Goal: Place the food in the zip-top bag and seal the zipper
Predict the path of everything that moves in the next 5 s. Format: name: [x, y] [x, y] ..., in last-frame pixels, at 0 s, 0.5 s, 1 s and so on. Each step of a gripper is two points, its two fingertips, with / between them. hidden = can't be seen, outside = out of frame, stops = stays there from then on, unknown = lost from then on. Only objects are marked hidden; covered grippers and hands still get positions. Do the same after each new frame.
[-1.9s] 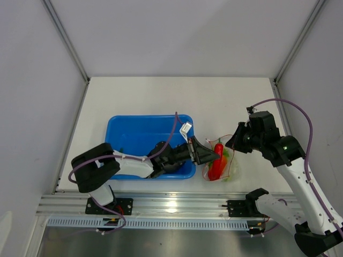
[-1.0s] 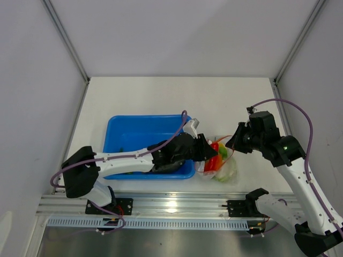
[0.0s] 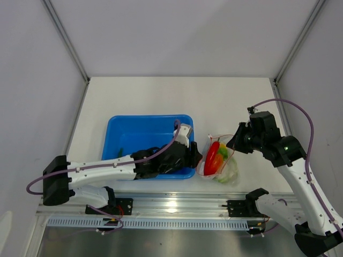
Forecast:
green toy grapes: [223, 152] [224, 153] [224, 153] [225, 153] [225, 153] [221, 153] [218, 151] [216, 153] [216, 152] [217, 151] [218, 150]
robot's left gripper: [192, 152]/[202, 156] [193, 159]/[202, 163] [192, 152]/[204, 157] [204, 161]/[204, 161] [221, 159]/[221, 159] [213, 157]/[215, 158] [168, 134]/[185, 137] [148, 155]/[164, 161] [159, 154]/[171, 165] [170, 158]/[179, 170] [179, 159]/[185, 168]
robot's right gripper: [228, 144]/[228, 144] [229, 145]/[229, 145] [229, 145]/[229, 145] [229, 145]/[229, 145] [240, 143]/[240, 143] [228, 148]/[228, 148] [224, 142]/[224, 142] [222, 145]/[222, 145] [223, 142]/[223, 142] [225, 140]/[225, 140] [226, 140]/[226, 140]

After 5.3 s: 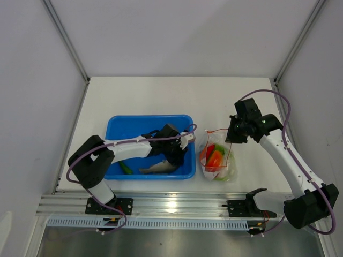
grey toy fish: [161, 167] [154, 162] [165, 143] [187, 134] [203, 130] [207, 133] [207, 138] [208, 143] [206, 151] [206, 153] [207, 155]
robot's left gripper: [181, 161]/[182, 164] [176, 152]/[177, 154] [184, 126]/[185, 129] [196, 117]/[196, 120] [207, 109]/[207, 111] [219, 107]/[220, 108] [226, 116]/[227, 117] [216, 125]/[217, 127] [214, 136]/[216, 137] [216, 138]/[219, 139] [218, 144]/[220, 146]
robot's right gripper: [227, 140]/[227, 140] [227, 140]/[227, 140] [223, 141]/[223, 141] [220, 143]/[220, 143] [218, 141]/[218, 141] [218, 138]/[218, 138] [221, 142]/[221, 142] [222, 140]/[222, 140] stops

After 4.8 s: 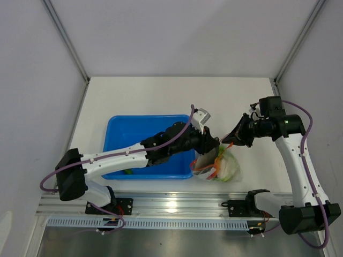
clear zip-top bag with orange zipper: [217, 161] [217, 161] [217, 160] [216, 159] [216, 160] [221, 163] [229, 165] [236, 166] [236, 166] [222, 163] [214, 161]
grey toy fish: [207, 156] [207, 155] [214, 144] [221, 139] [222, 145] [218, 152] [213, 160] [217, 162] [217, 162] [208, 158] [205, 154]
red chili pepper: hidden hidden [204, 158] [203, 158] [202, 160] [209, 162] [222, 164] [228, 166] [228, 166] [212, 160] [202, 156]
orange-red toy mango: [213, 165] [213, 164] [211, 164] [208, 165] [207, 166] [211, 167] [219, 167] [226, 167] [226, 167] [211, 167] [202, 164]
pale green toy cabbage: [228, 168] [227, 169] [227, 168] [226, 167] [225, 168] [232, 169] [243, 170] [250, 169] [250, 170] [233, 170] [222, 171]
green toy grapes: [222, 151] [223, 152] [222, 153] [216, 151] [212, 151] [219, 154] [230, 156] hidden hidden [215, 150] [215, 149]
robot's left gripper: [217, 142]/[219, 143] [218, 143]/[220, 145] [220, 124]/[223, 125] [227, 121]/[228, 123] [229, 130]/[229, 133] [218, 140]/[219, 143] [206, 155]/[206, 158] [206, 158]/[206, 161] [205, 158]/[206, 160] [194, 151]/[195, 154] [198, 150]/[200, 153]

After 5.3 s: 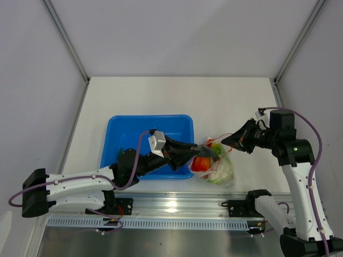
clear zip-top bag with orange zipper: [213, 162] [217, 161] [222, 161] [227, 160] [221, 164] [218, 166] [219, 169] [223, 172] [226, 175] stops
grey toy fish: [206, 152] [211, 154] [216, 157] [220, 160] [211, 166] [208, 171] [212, 175] [217, 177] [225, 180] [224, 183] [222, 184]
red chili pepper: [200, 156] [204, 158] [208, 159] [214, 161] [208, 159] [204, 160] hidden [212, 164] [215, 170] [214, 173] [213, 175]
orange-red toy mango: [202, 163] [207, 166] [211, 168] [219, 170] [210, 166] [206, 166] hidden [217, 173] [218, 175] [217, 177] [215, 178]
pale green toy cabbage: [221, 171] [227, 170] [234, 169] [239, 164] [232, 171] [229, 174] [231, 174] [231, 181] [230, 184] stops
green toy grapes: [215, 149] [217, 149] [219, 149] [220, 150] [217, 151] [214, 154] [216, 157] [223, 161] [226, 164] [225, 167] [224, 167]
purple toy sweet potato: [203, 147] [207, 148] [210, 148] [213, 148] [207, 152] [204, 154] [206, 156] [212, 159] [213, 164] [211, 170] [210, 173]
yellow toy corn: [212, 144] hidden hidden [221, 141] hidden hidden [212, 147] hidden hidden hidden hidden
robot's left gripper: [198, 146]/[199, 149] [202, 142]/[204, 145] [212, 152]/[213, 155] [218, 160]/[219, 163] [200, 154]/[209, 172] [186, 149]/[199, 164] [200, 155]/[212, 167] [209, 165]/[209, 165] [219, 163]/[219, 163] [223, 157]/[223, 157] [210, 163]/[217, 172]
robot's right gripper: [222, 141]/[222, 141] [222, 141]/[222, 141] [221, 142]/[221, 142] [222, 142]/[222, 142] [221, 143]/[221, 143] [221, 147]/[221, 147] [223, 151]/[223, 151] [234, 154]/[234, 154] [242, 161]/[243, 162] [243, 163]/[243, 163] [242, 159]/[242, 159]

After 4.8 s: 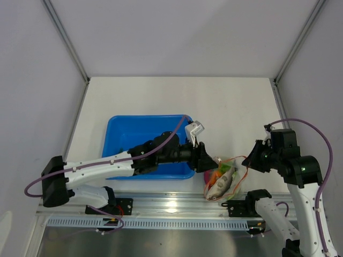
clear zip-top bag with orange zipper: [225, 177] [226, 176] [234, 168] [217, 172] [218, 170] [218, 168] [217, 167] [218, 165] [221, 161] stops
grey toy fish: [222, 184] [223, 183] [236, 176] [217, 176] [219, 177] [220, 174] [222, 172] [225, 166] [229, 159] [229, 157] [230, 155]
red chili pepper: [213, 175] hidden [225, 162] [208, 174] [208, 173] [209, 171] [211, 170] [215, 171] [220, 168] [222, 166] [223, 165]
orange-red toy mango: [215, 178] hidden [229, 171] [211, 173] [212, 171] [212, 169] [214, 167] hidden hidden hidden hidden
pale green toy cabbage: [230, 186] [230, 186] [241, 181] [213, 186] [215, 187] [216, 186] [217, 185] [219, 184] [221, 182] stops
green toy grapes: [224, 168] [226, 166] [236, 158] hidden [219, 164] [218, 162] [218, 162] [213, 163] stops
purple toy sweet potato: [210, 173] hidden [222, 158] [204, 171] [205, 168] [204, 165] [205, 162] [209, 159] [212, 155] stops
dark green toy cucumber: hidden hidden hidden hidden [203, 175] [203, 174] [203, 172] [205, 170] [207, 169] stops
robot's left gripper: [212, 160]/[218, 165] [215, 171]/[223, 179] [223, 168]/[223, 168] [222, 166]/[222, 166] [217, 161]/[217, 161] [198, 147]/[210, 158] [156, 122]/[173, 122] [132, 142]/[147, 130] [121, 149]/[139, 146] [121, 157]/[138, 156] [119, 154]/[136, 152]
robot's right gripper: [243, 163]/[243, 163] [241, 158]/[241, 158] [249, 149]/[249, 149] [238, 157]/[238, 157] [236, 153]/[236, 153] [234, 150]/[234, 150] [233, 149]/[233, 149] [229, 153]/[229, 153] [226, 148]/[226, 148] stops

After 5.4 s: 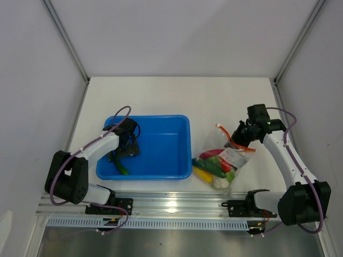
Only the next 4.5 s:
clear zip-top bag with orange zipper: [221, 160] [221, 160] [221, 160] [220, 160] [217, 162] [216, 166] [216, 167] [215, 168] [214, 169] [213, 170]
grey toy fish: [230, 154] [230, 154] [230, 154] [230, 154] [227, 163] [226, 170] [226, 173] [226, 174] [224, 175] [222, 176]
green chili pepper: [120, 163] [126, 162] [131, 162] [142, 147] [163, 145] [181, 152] [197, 146] [217, 136] [217, 142] [212, 150]
red chili pepper: [224, 164] [224, 163] [224, 163] [223, 165] [217, 164] [214, 165] [213, 167] [212, 167] [210, 172] [208, 176]
orange-red toy mango: hidden hidden hidden hidden [217, 167] [217, 169] [216, 171] [215, 172] [213, 173] [211, 173]
green toy grapes: [214, 161] [214, 160] [214, 160] [212, 161] [207, 165] [206, 166] [207, 166] [207, 165] [208, 163] [208, 162]
purple toy sweet potato: [212, 154] [212, 154] [212, 154] [210, 154] [205, 158] [202, 162] [201, 163] [200, 164] [198, 166] [197, 169]
dark green toy cucumber: [209, 168] [208, 168] [209, 168] [208, 169] [204, 174] [202, 177] [202, 178] [201, 177] [201, 175] [201, 172]
robot's left gripper: [115, 161]/[133, 156] [122, 164]/[135, 158] [129, 162]/[132, 160] [139, 145]/[141, 144] [161, 141]/[163, 140] [187, 150]/[188, 150] [195, 143]/[197, 143] [223, 128]/[225, 131] [221, 131]/[221, 134] [216, 142]/[217, 146]
robot's right gripper: [225, 146]/[225, 146] [226, 146]/[226, 146] [226, 146]/[226, 146] [226, 141]/[226, 141] [219, 139]/[219, 139] [220, 146]/[220, 146] [222, 148]/[222, 148] [219, 150]/[219, 150] stops

